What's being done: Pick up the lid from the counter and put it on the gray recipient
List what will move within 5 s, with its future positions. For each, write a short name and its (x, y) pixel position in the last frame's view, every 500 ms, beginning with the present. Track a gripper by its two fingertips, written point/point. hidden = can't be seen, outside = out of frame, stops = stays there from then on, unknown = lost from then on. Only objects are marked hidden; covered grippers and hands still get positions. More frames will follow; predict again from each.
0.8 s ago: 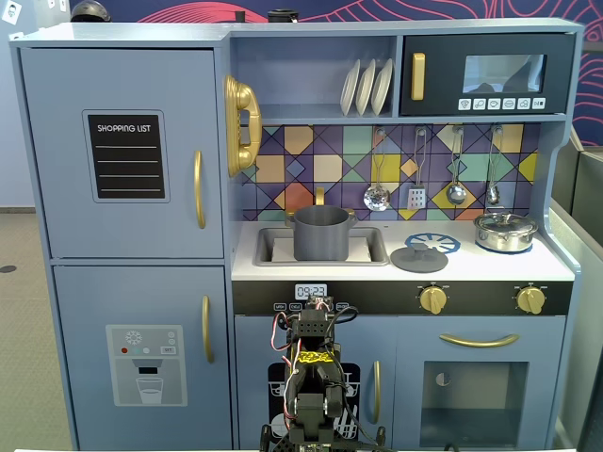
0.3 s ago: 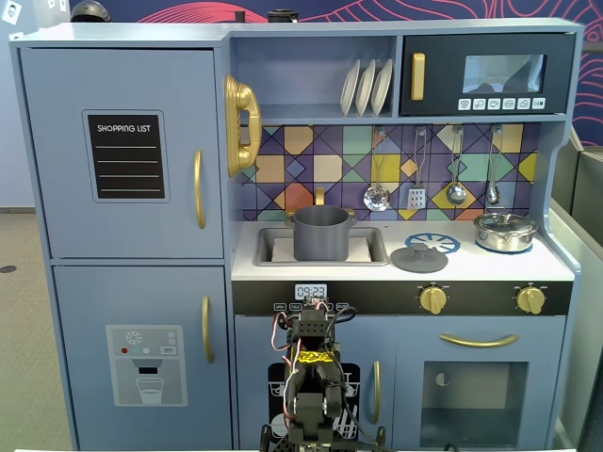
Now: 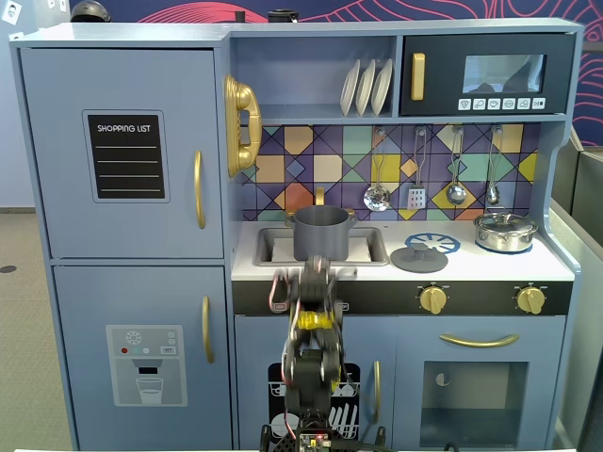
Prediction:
gray pot lid: (419, 258) (419, 258) (419, 258) (419, 258) (419, 258) (422, 259) (419, 248) (396, 194) (333, 202) (328, 206) (324, 210)
black robot gripper: (321, 288)/(315, 288) (387, 245)/(373, 241) (423, 245)/(400, 246) (434, 258)/(412, 250) (437, 256)/(415, 250) (432, 254)/(417, 250) (424, 242)/(414, 239) (401, 187)/(391, 185) (337, 192)/(327, 192) (333, 197)/(322, 197) (329, 201)/(319, 201)

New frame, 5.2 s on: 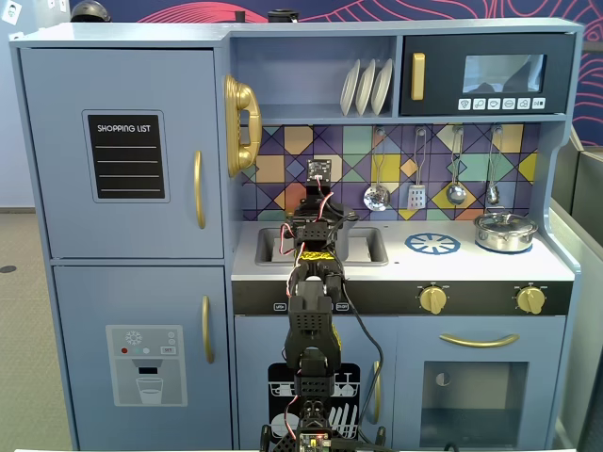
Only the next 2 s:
black robot gripper: (328, 202)/(318, 202) (332, 207)/(308, 206) (327, 256)/(310, 255) (322, 304)/(312, 304) (319, 333)/(314, 333)

